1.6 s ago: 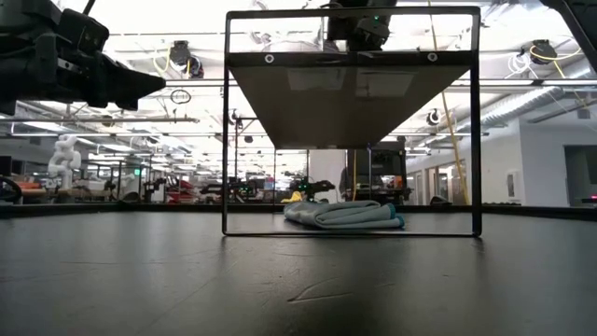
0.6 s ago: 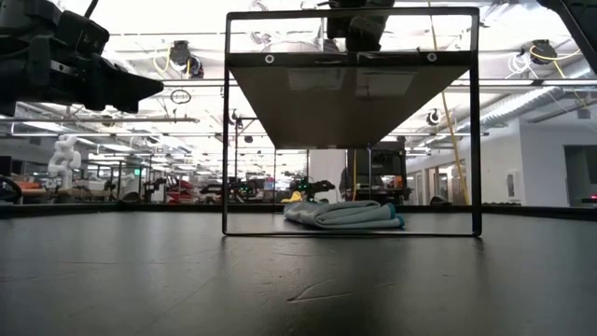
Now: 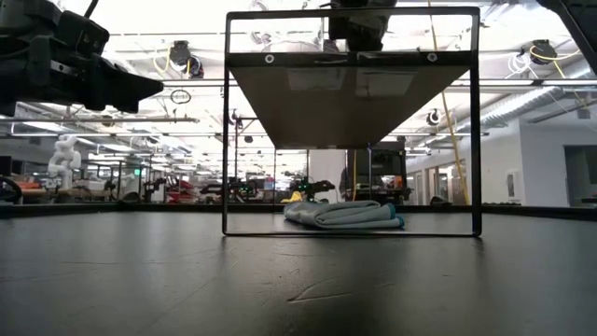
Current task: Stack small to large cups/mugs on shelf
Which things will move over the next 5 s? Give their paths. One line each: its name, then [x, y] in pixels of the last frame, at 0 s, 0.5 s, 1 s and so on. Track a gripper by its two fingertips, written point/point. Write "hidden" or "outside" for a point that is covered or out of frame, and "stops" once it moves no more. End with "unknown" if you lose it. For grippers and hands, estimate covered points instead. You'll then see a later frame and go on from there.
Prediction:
left gripper: [164, 87]/[160, 84] [164, 88]/[160, 86] [163, 90]/[160, 87] [161, 86]/[158, 83] [162, 82]/[159, 80] [164, 80]/[160, 77] [164, 77]/[161, 74] [162, 72]/[158, 69] [151, 73]/[147, 70] [147, 76]/[145, 73] [147, 82]/[144, 79]
right gripper: [353, 80]/[343, 88] [349, 79]/[339, 89] [345, 78]/[336, 91] [344, 61]/[337, 76] outside outside outside [459, 35]/[462, 38] [468, 51]/[471, 54] [462, 76]/[465, 78] [461, 100]/[464, 103]

